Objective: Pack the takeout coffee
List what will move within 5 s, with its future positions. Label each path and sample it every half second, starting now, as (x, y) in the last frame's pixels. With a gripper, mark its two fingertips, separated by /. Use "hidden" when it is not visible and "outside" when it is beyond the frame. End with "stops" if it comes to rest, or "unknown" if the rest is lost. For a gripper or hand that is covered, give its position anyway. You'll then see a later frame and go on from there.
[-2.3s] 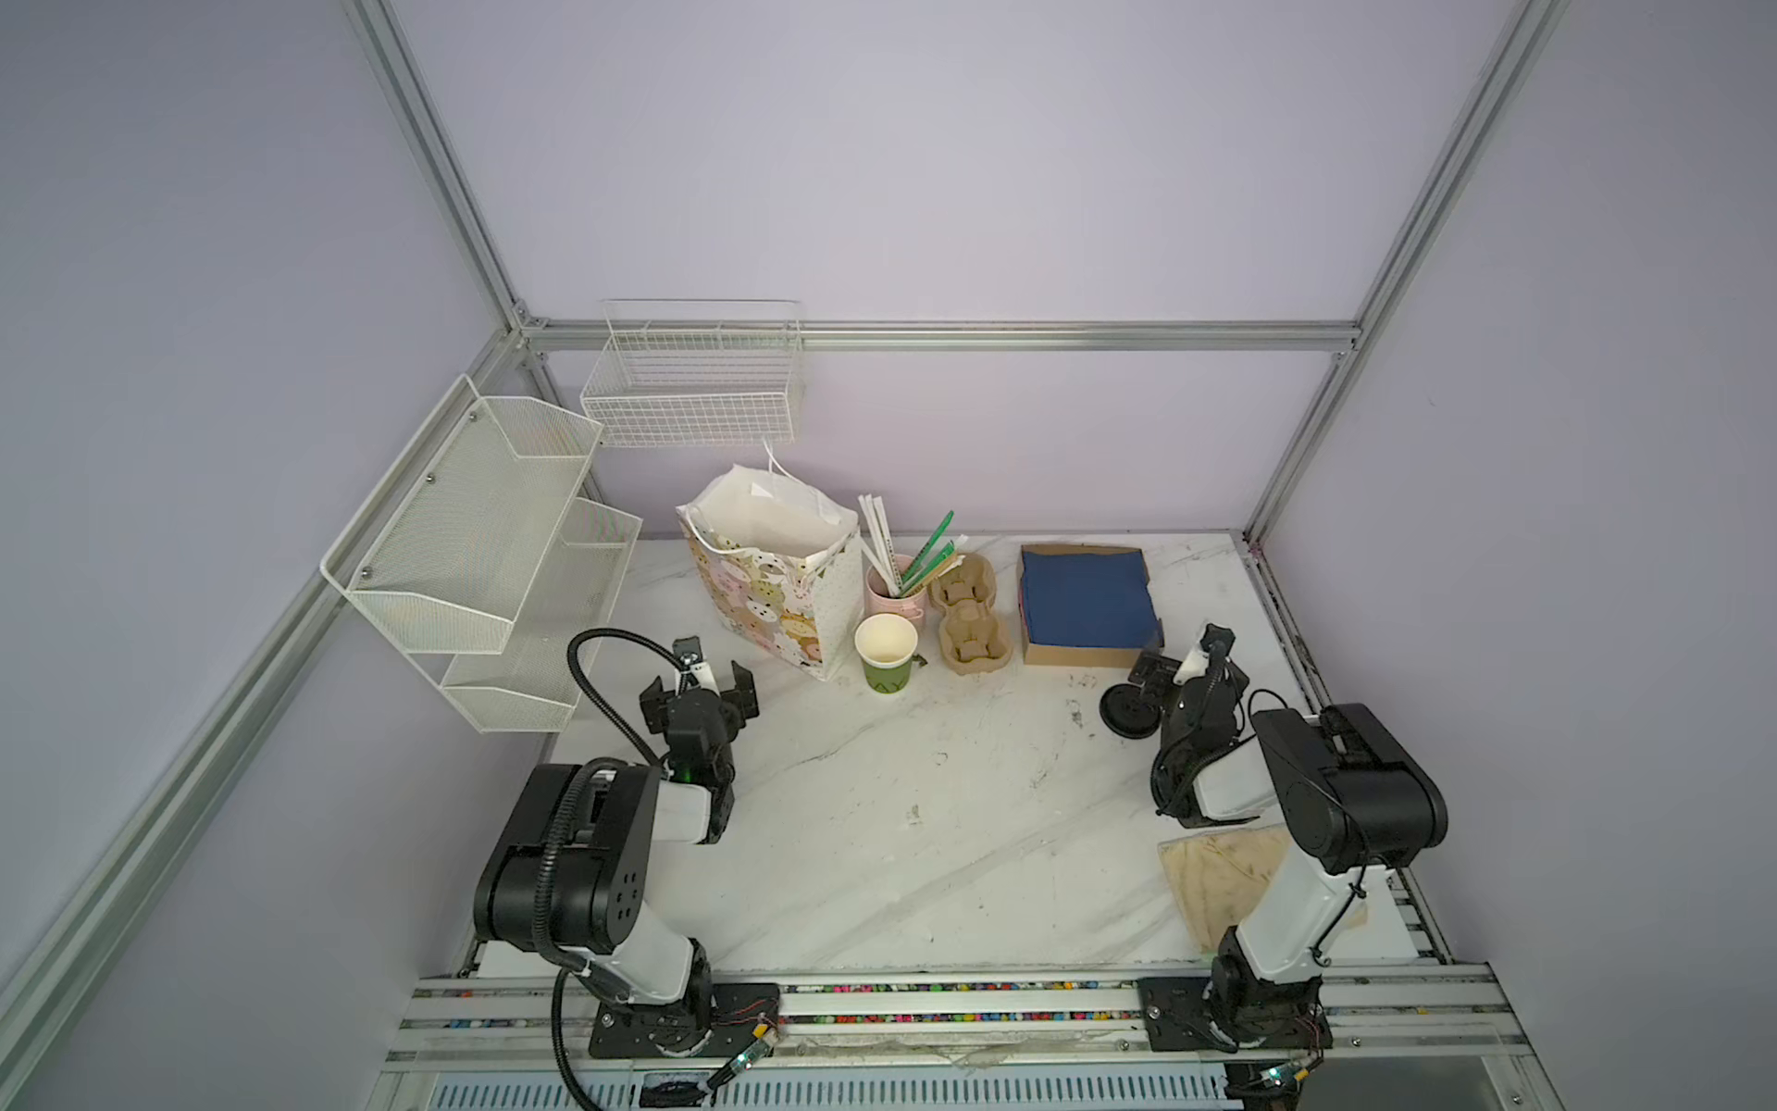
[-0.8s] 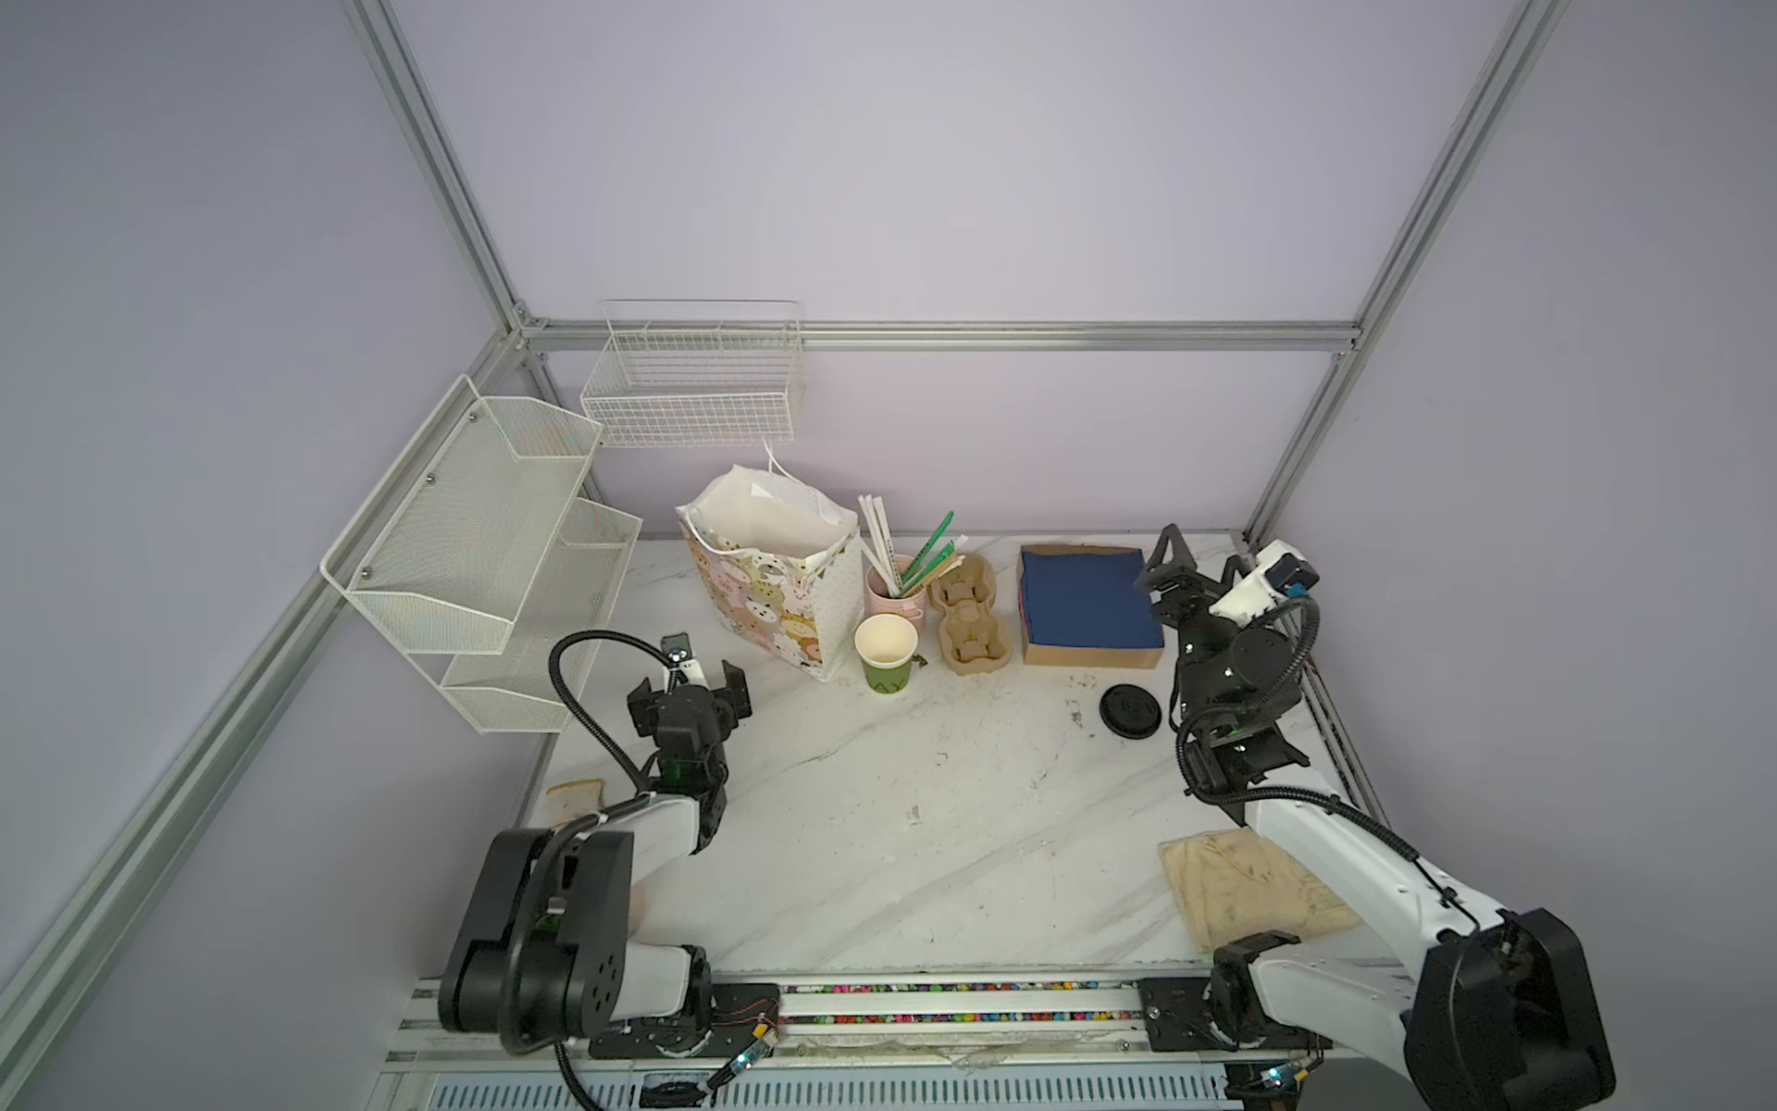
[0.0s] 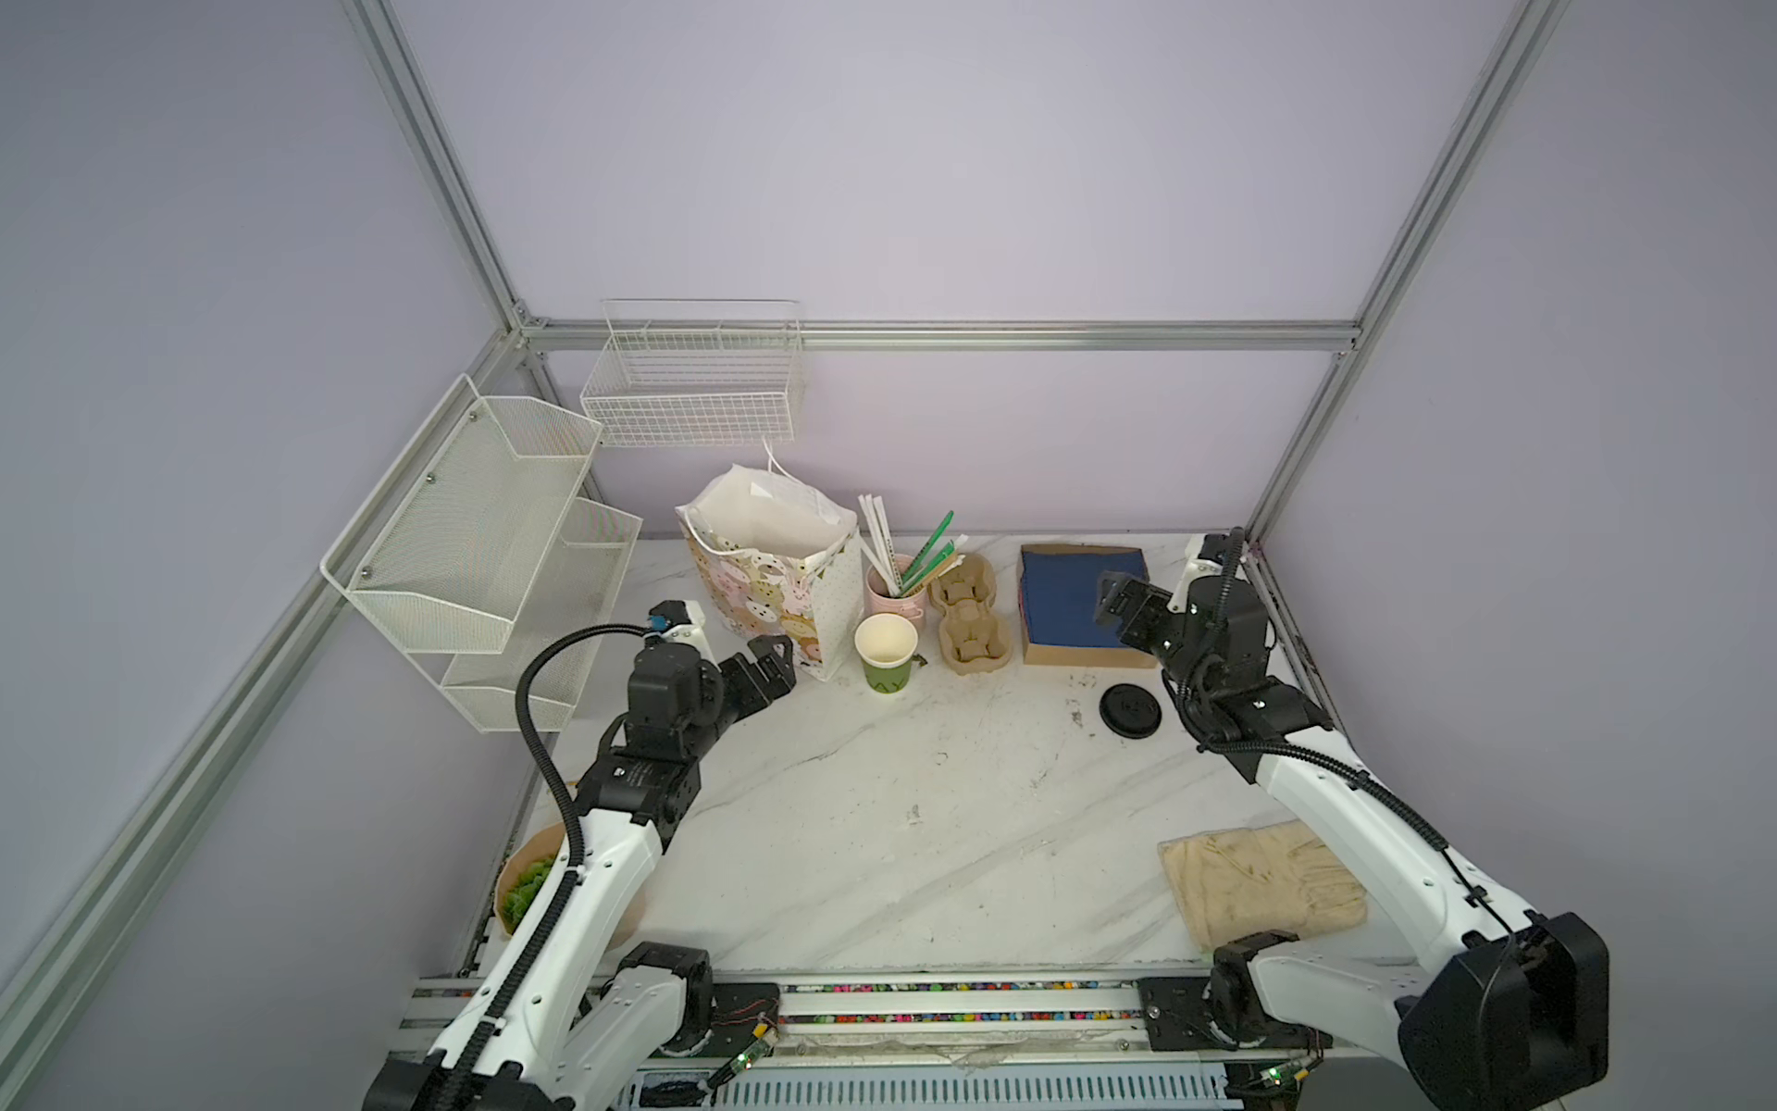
green paper cup: (886, 653) (886, 653) (886, 653) (886, 653) (886, 653) (884, 657) (881, 661) (892, 679) (930, 723) (960, 753) (966, 755)
robot's left gripper: (731, 672)/(789, 642) (771, 680)/(842, 659) (815, 654)/(878, 641) (834, 654)/(876, 646) (844, 653)/(873, 648) (849, 650)/(861, 648) (853, 650)/(855, 650) (847, 655)/(849, 654) (903, 710)/(906, 710) (933, 735)/(935, 735) (935, 736)/(938, 736)
robot's right gripper: (1104, 577)/(1163, 602) (1097, 606)/(1160, 627) (1092, 614)/(1155, 632) (1085, 619)/(1147, 635) (1084, 624)/(1145, 639) (1084, 630)/(1146, 647) (1084, 638)/(1149, 658) (1091, 664)/(1157, 693) (1116, 683)/(1177, 718) (1107, 692)/(1164, 725) (1107, 690)/(1161, 720)

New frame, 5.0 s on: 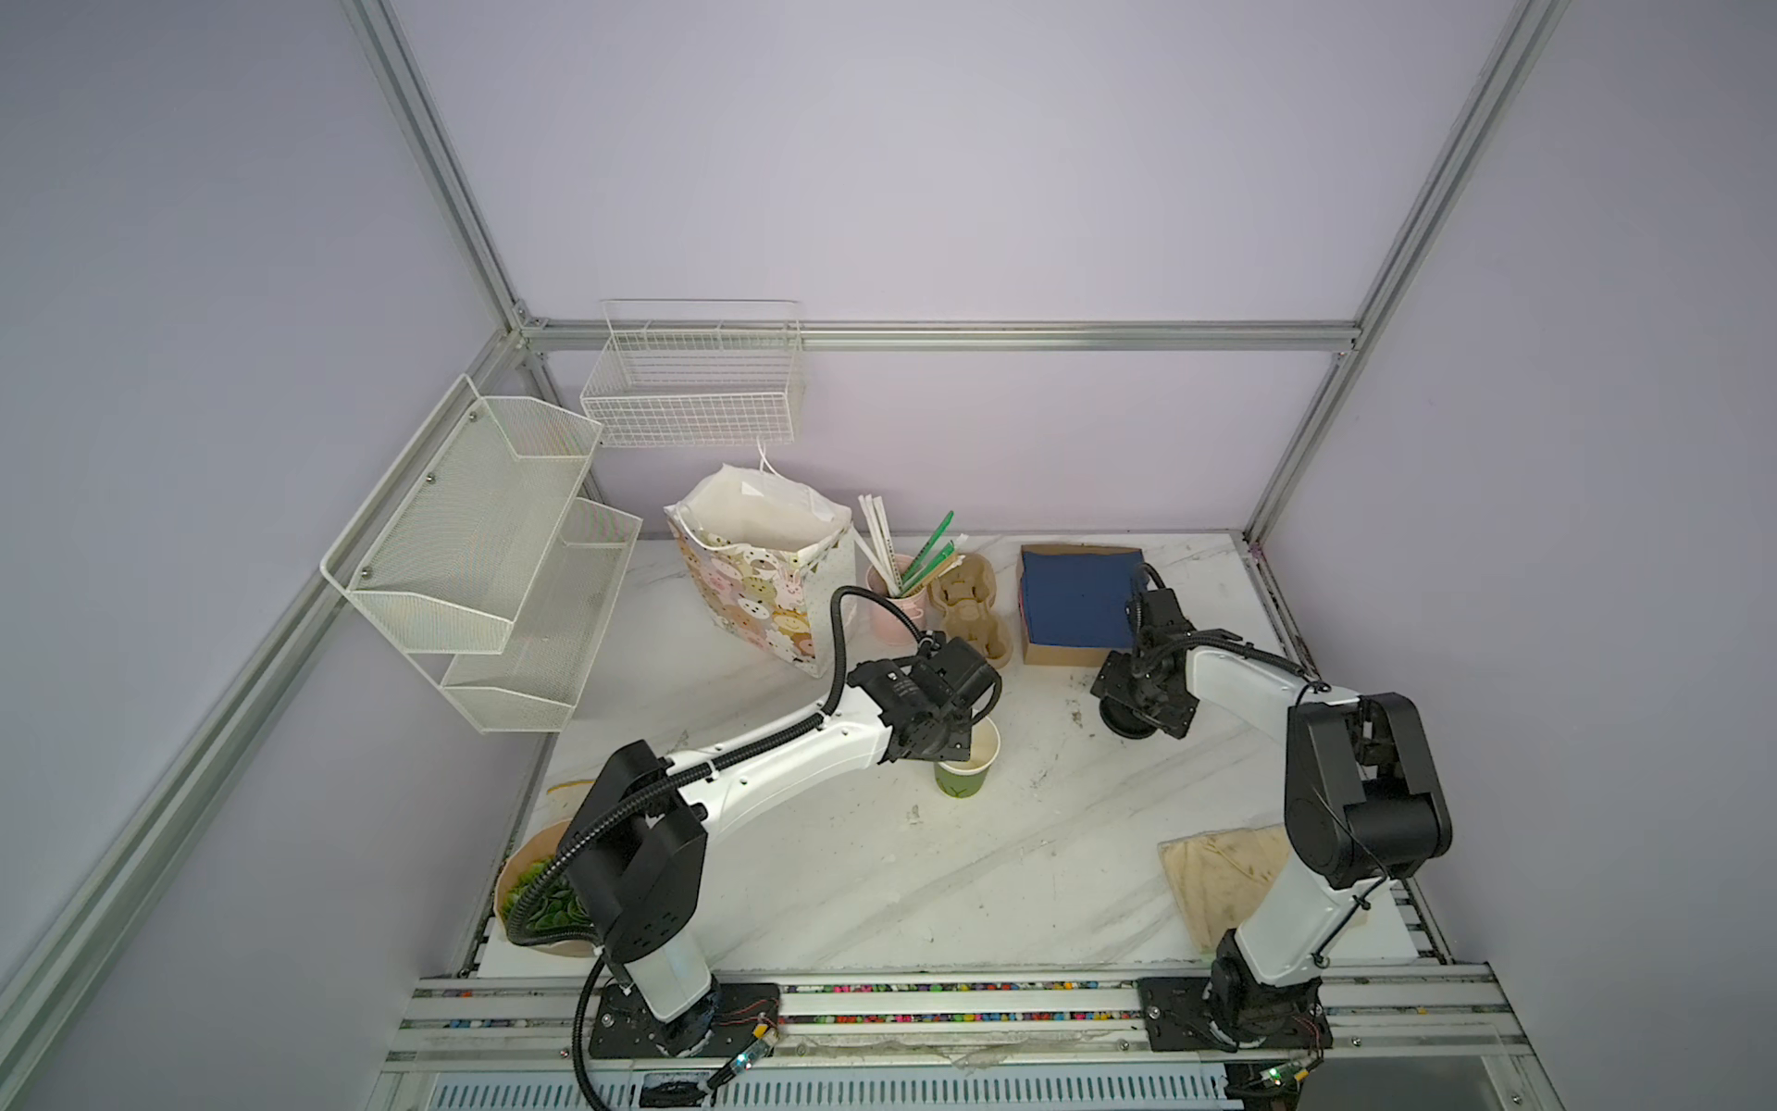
black cup lid: (1130, 711) (1130, 711) (1130, 711) (1130, 711) (1130, 711) (1086, 700) (1023, 699) (979, 726) (964, 736) stops
robot's left gripper: (935, 736)/(938, 736) (928, 735)/(940, 736) (905, 723)/(938, 727) (867, 692)/(933, 700) (824, 661)/(903, 666) (753, 650)/(835, 648) stops
robot's right gripper: (1107, 690)/(1161, 720) (1109, 694)/(1160, 721) (1108, 693)/(1157, 719) (1107, 695)/(1157, 720) (1109, 696)/(1155, 719) (1074, 690)/(1122, 706) (1000, 695)/(1051, 702) (950, 733)/(1001, 730) stops

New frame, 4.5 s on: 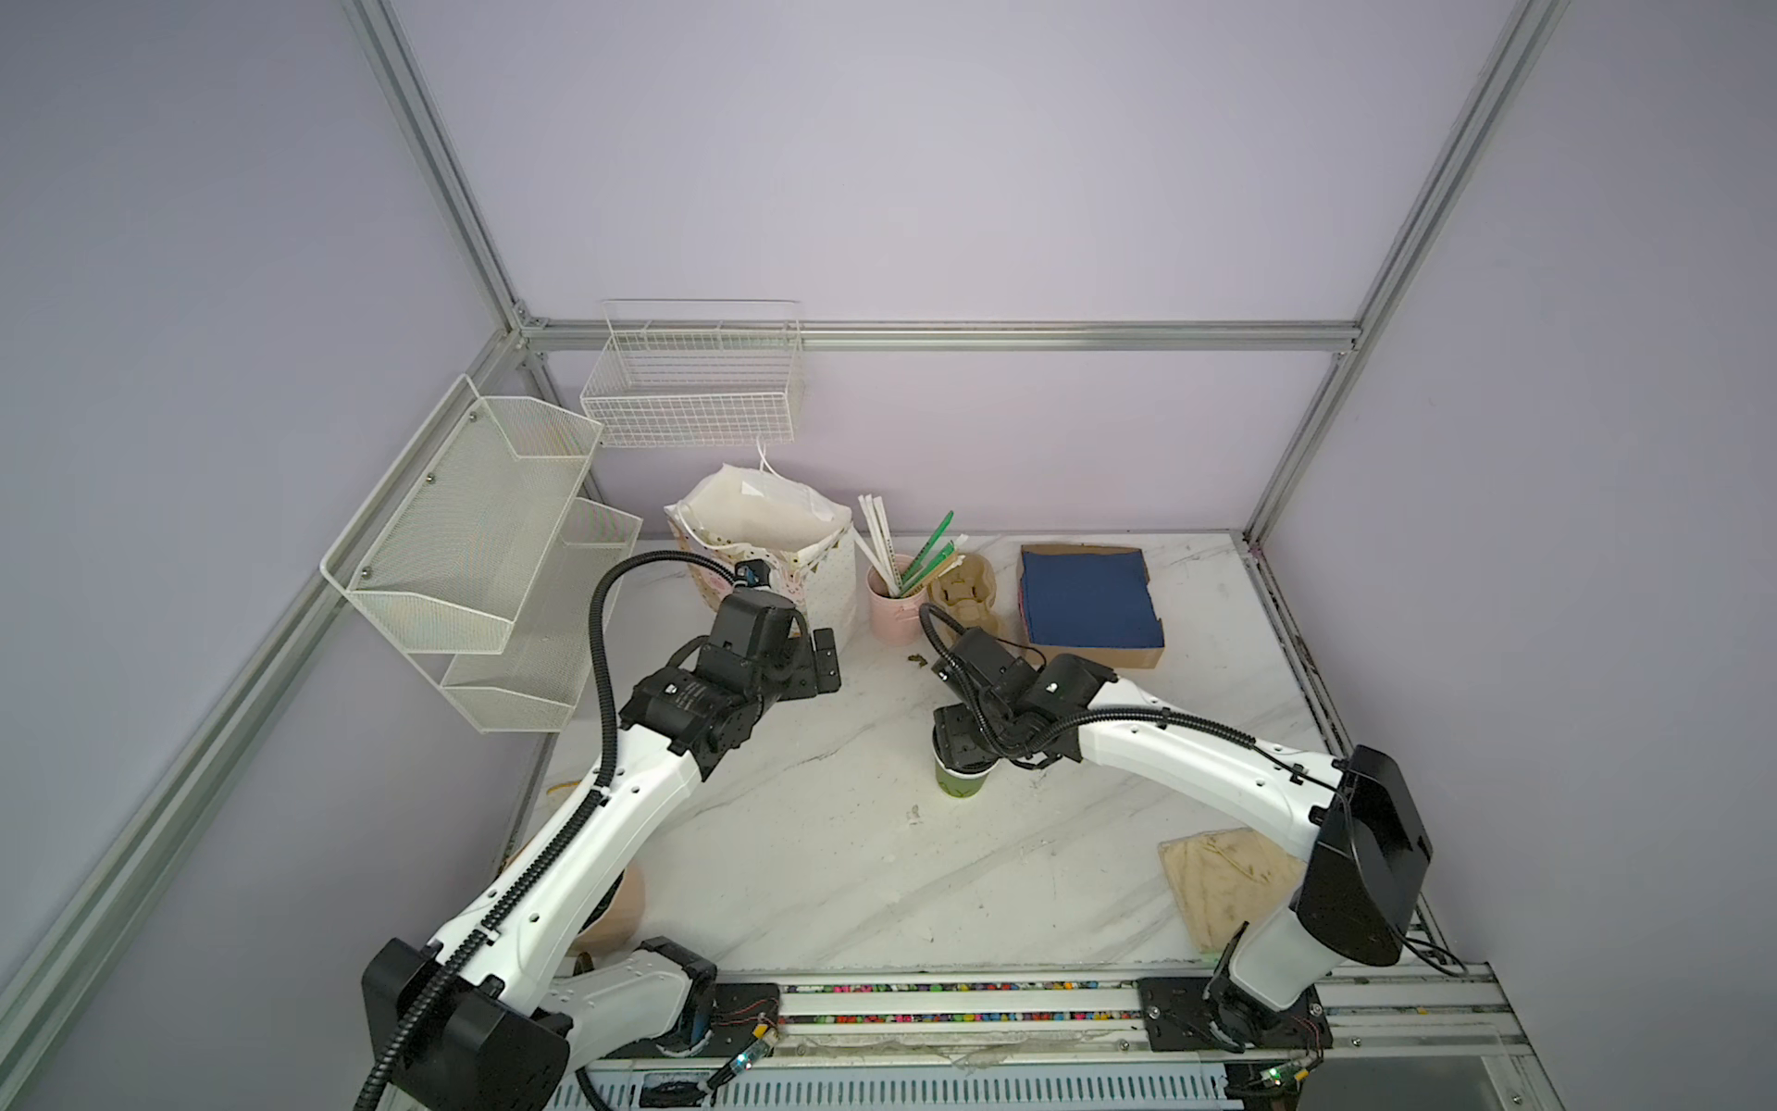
robot's left gripper: (751, 657)/(828, 647) (751, 657)/(827, 647) (752, 657)/(829, 647) (761, 663)/(836, 653) (783, 683)/(855, 674) (843, 736)/(906, 719) (881, 737)/(938, 719) stops

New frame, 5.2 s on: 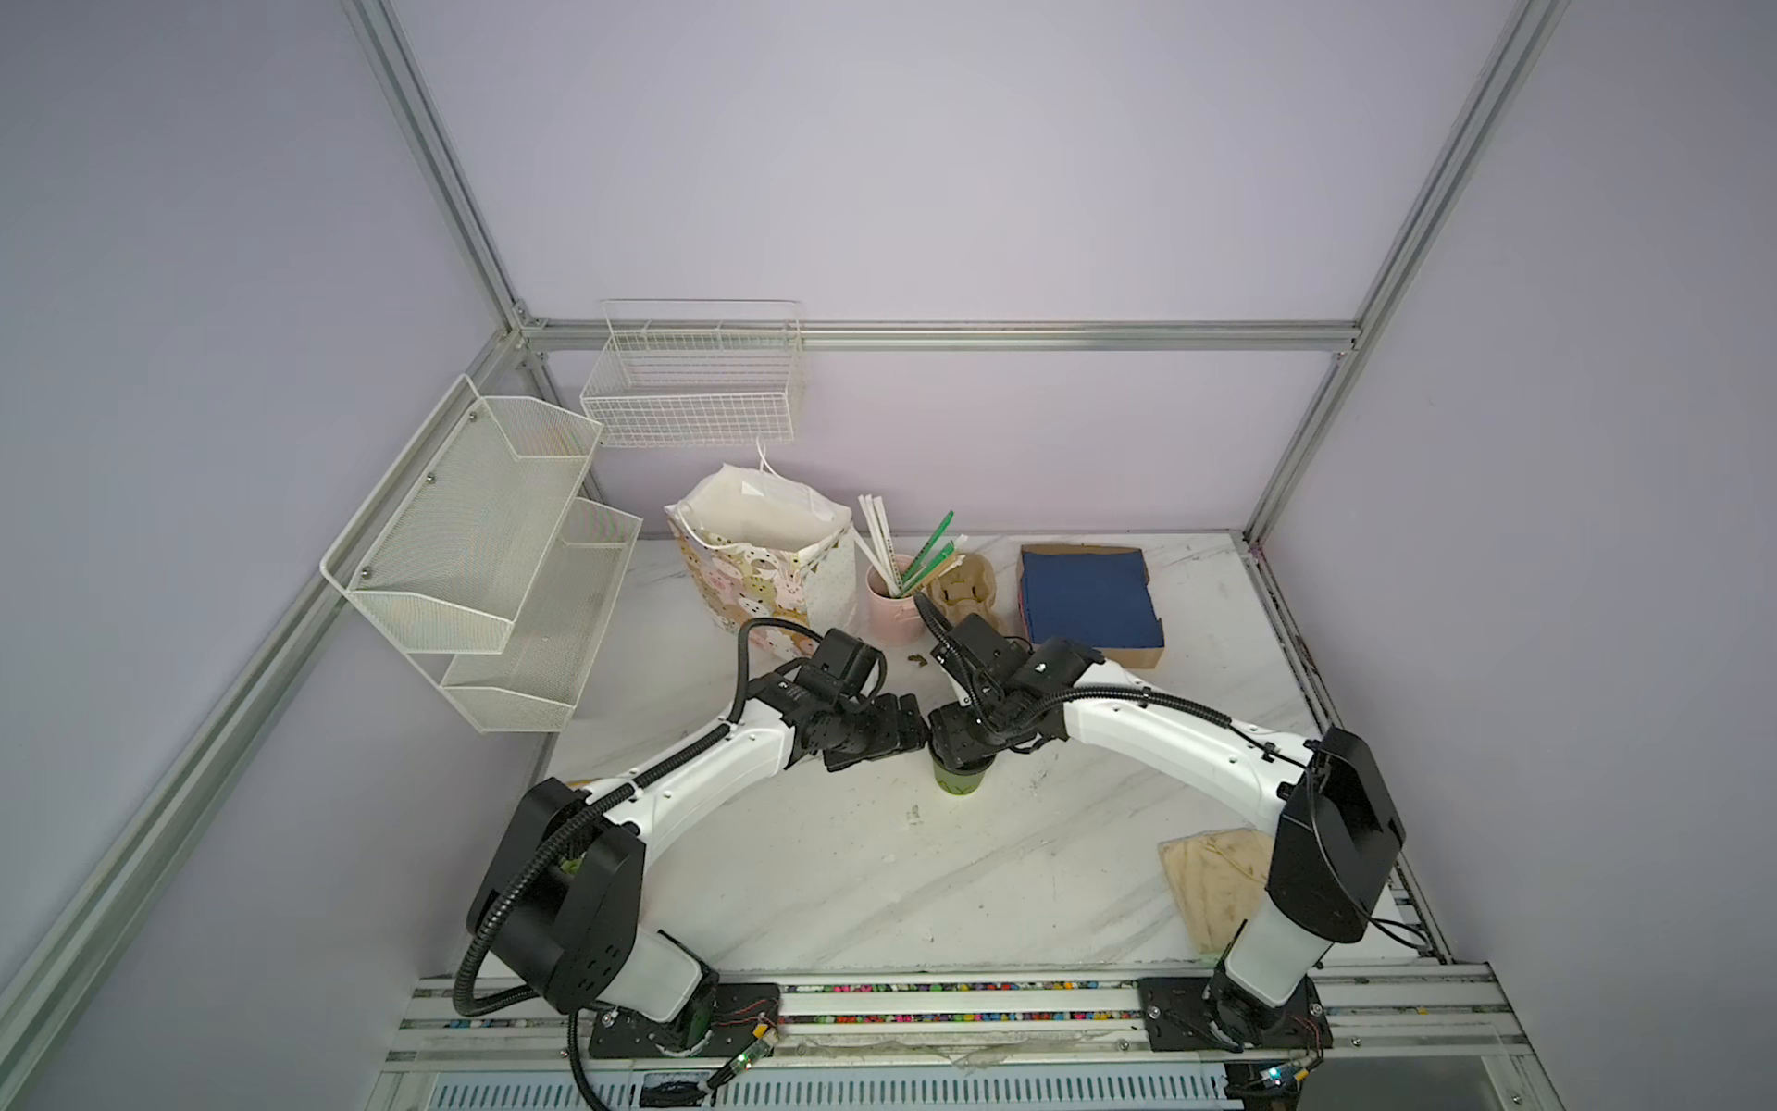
green paper cup: (961, 753) (961, 753) (961, 753) (961, 753) (961, 753) (961, 753) (961, 753) (1007, 739) (1078, 724) (1155, 709) (1186, 702)
black cup lid: (961, 739) (961, 739) (961, 739) (961, 739) (961, 739) (961, 739) (961, 739) (1009, 723) (1083, 708) (1162, 694) (1194, 687)
robot's left gripper: (872, 751)/(928, 735) (871, 760)/(927, 741) (878, 755)/(928, 736) (876, 768)/(927, 747) (883, 751)/(931, 730) (894, 755)/(932, 738) (870, 752)/(923, 730) (782, 657)/(848, 635) (765, 665)/(835, 648) stops
robot's right gripper: (939, 753)/(986, 738) (939, 754)/(986, 738) (939, 754)/(986, 738) (939, 754)/(985, 738) (939, 754)/(986, 738) (939, 754)/(985, 738) (937, 752)/(984, 736) (973, 730)/(1022, 723) (1109, 660)/(1162, 672) (1179, 665)/(1229, 688) (1171, 666)/(1222, 692)

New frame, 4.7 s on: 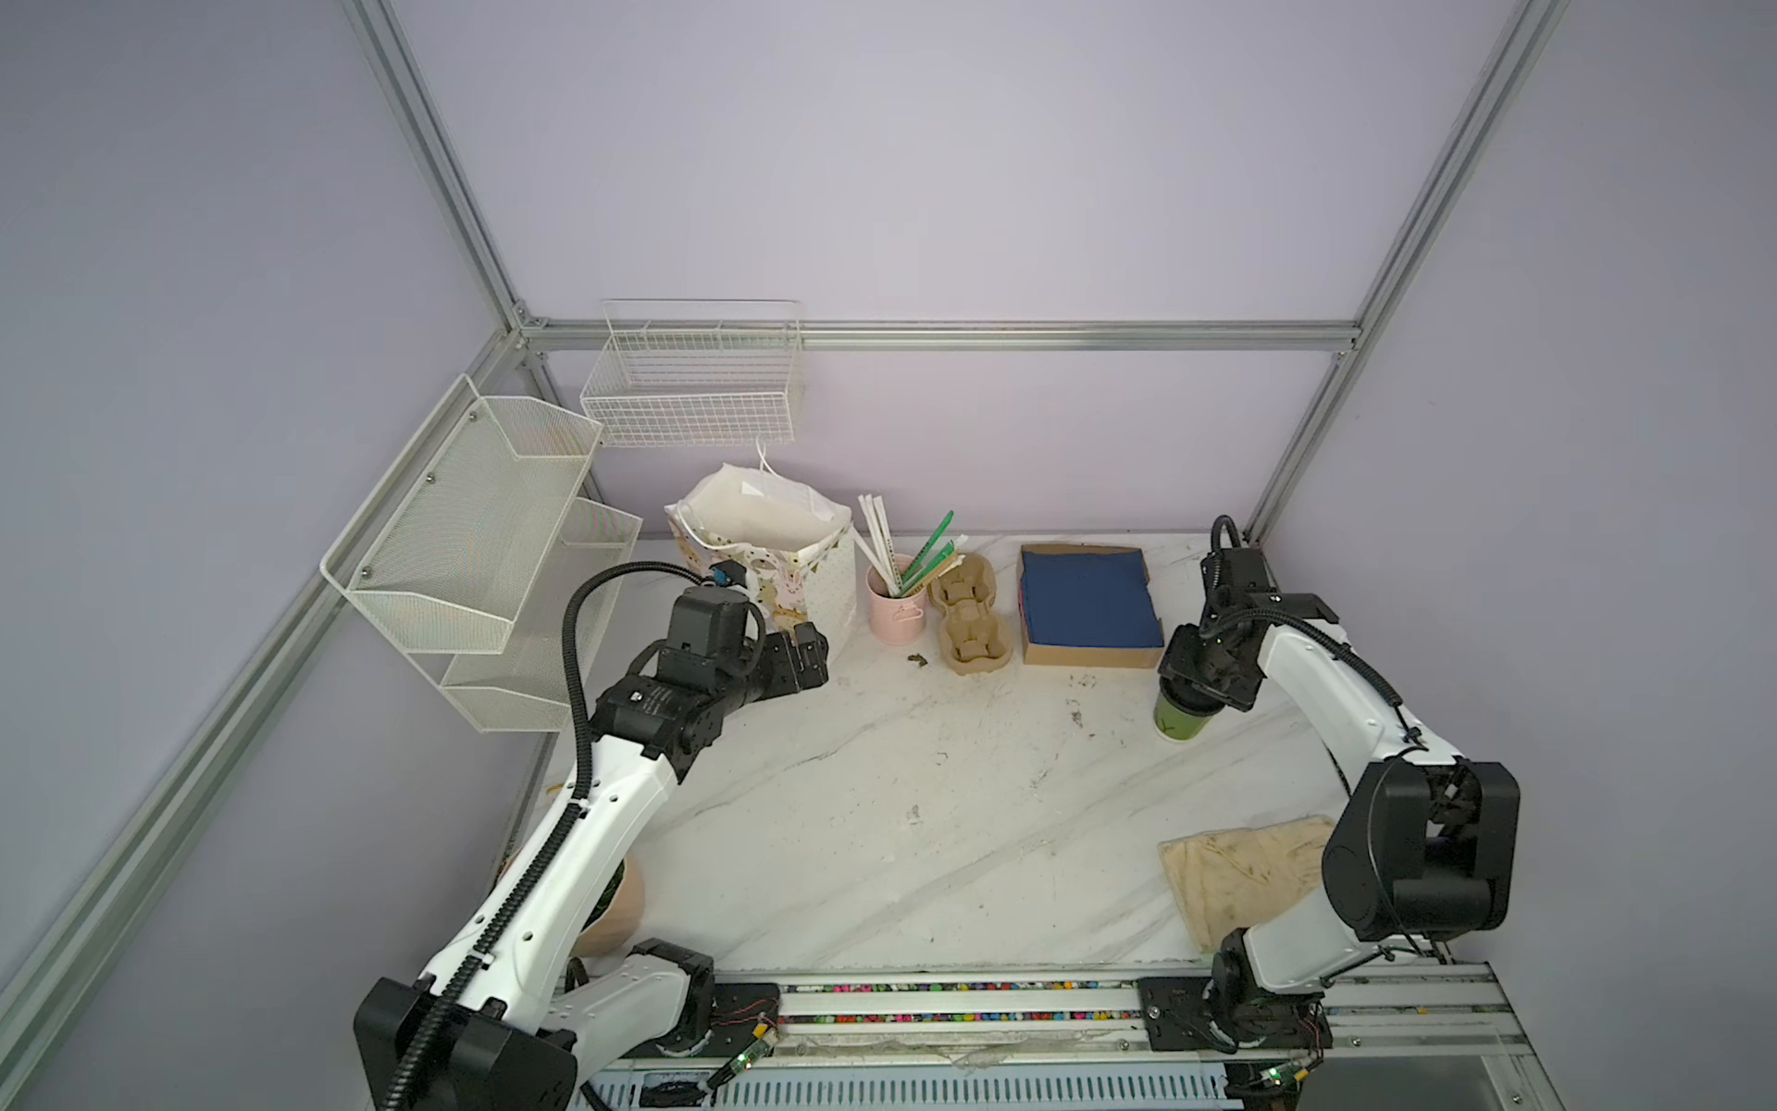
robot's left gripper: (755, 660)/(825, 644) (752, 658)/(823, 641) (752, 658)/(822, 641) (733, 655)/(804, 638) (707, 649)/(780, 630) stops
robot's right gripper: (1173, 670)/(1221, 693) (1171, 665)/(1225, 693) (1176, 638)/(1235, 670) (1096, 600)/(1148, 620) (1019, 600)/(1052, 613) (987, 597)/(1012, 608) (973, 571)/(996, 579) stops

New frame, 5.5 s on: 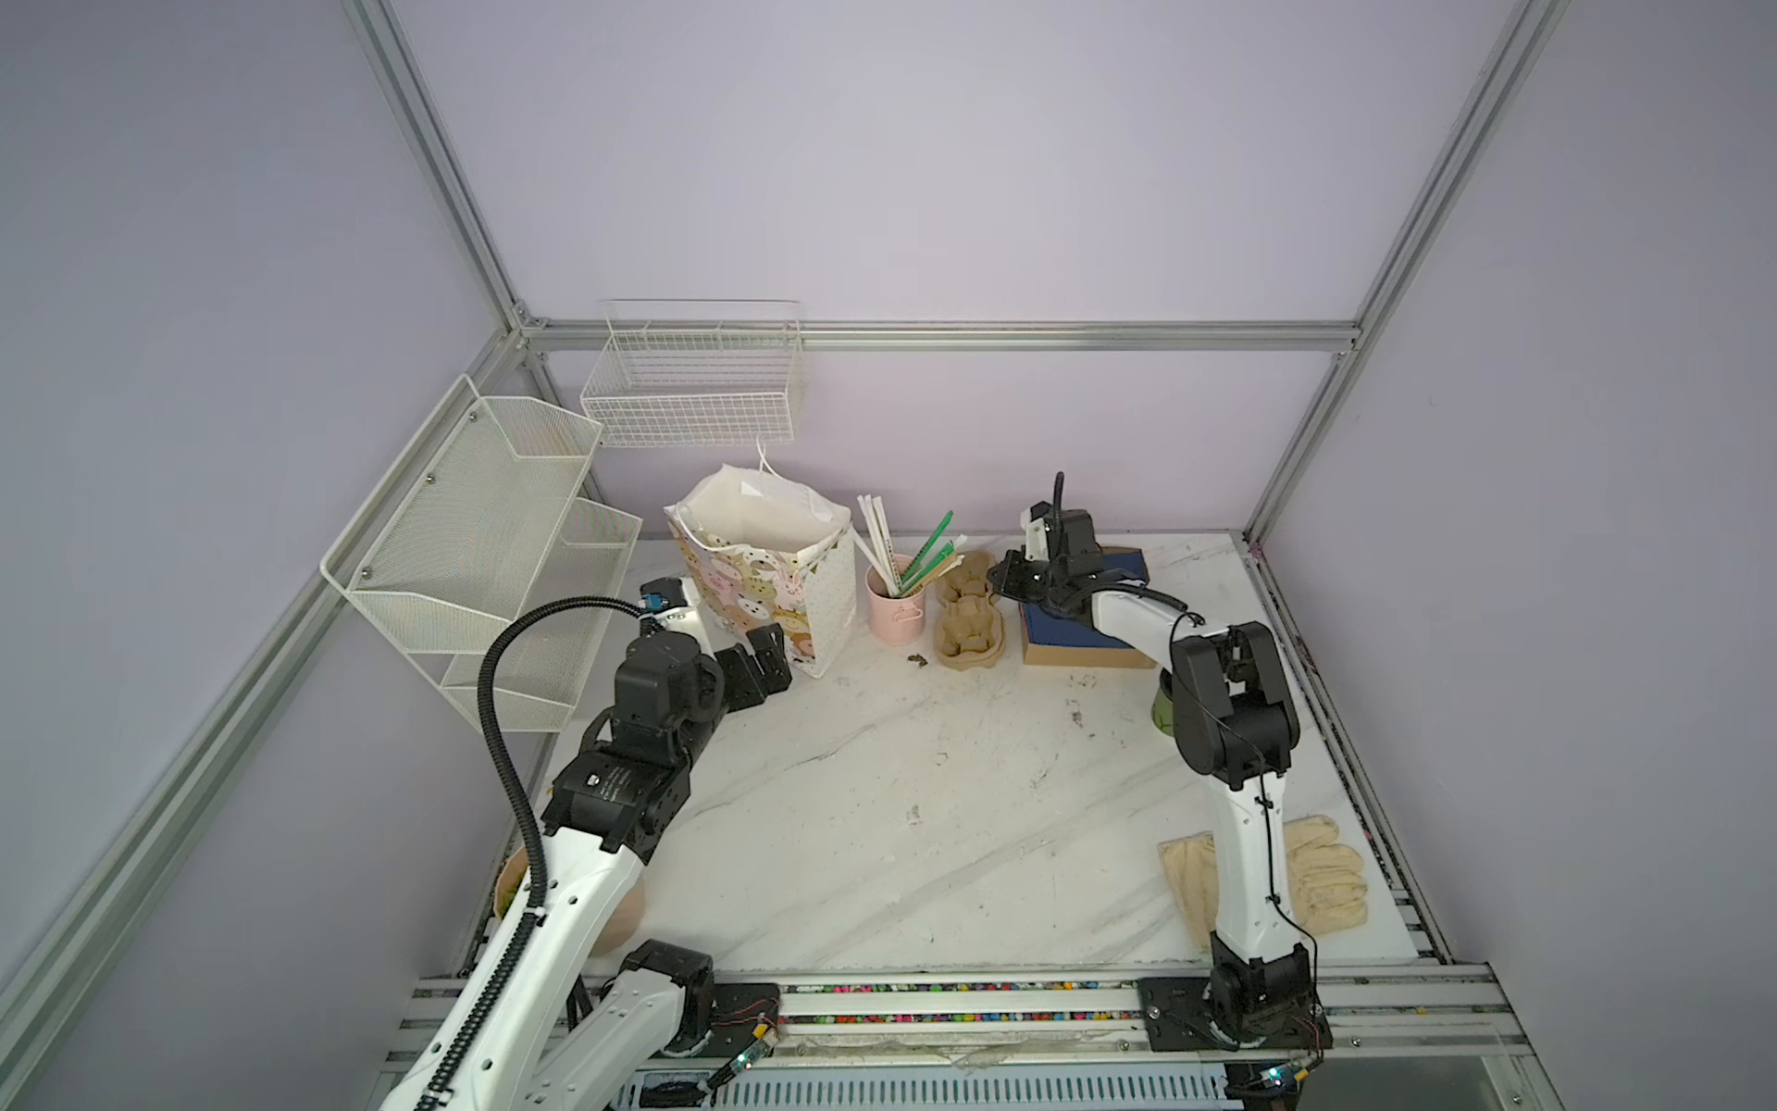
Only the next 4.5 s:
cardboard cup carrier: (966, 603) (989, 597) (988, 587) (1017, 594) (1039, 655) (1048, 737) (1057, 760) (1062, 746) (1067, 736) (1069, 730)
robot's right gripper: (989, 573)/(991, 574) (999, 565)/(1000, 566) (1004, 555)/(1005, 557) (1050, 526)/(1052, 527) (1083, 666)/(1084, 667) (1083, 731)/(1085, 732) (1082, 731)/(1084, 732) (1088, 709)/(1090, 710) (1087, 689)/(1094, 695) (1086, 657)/(1109, 674)

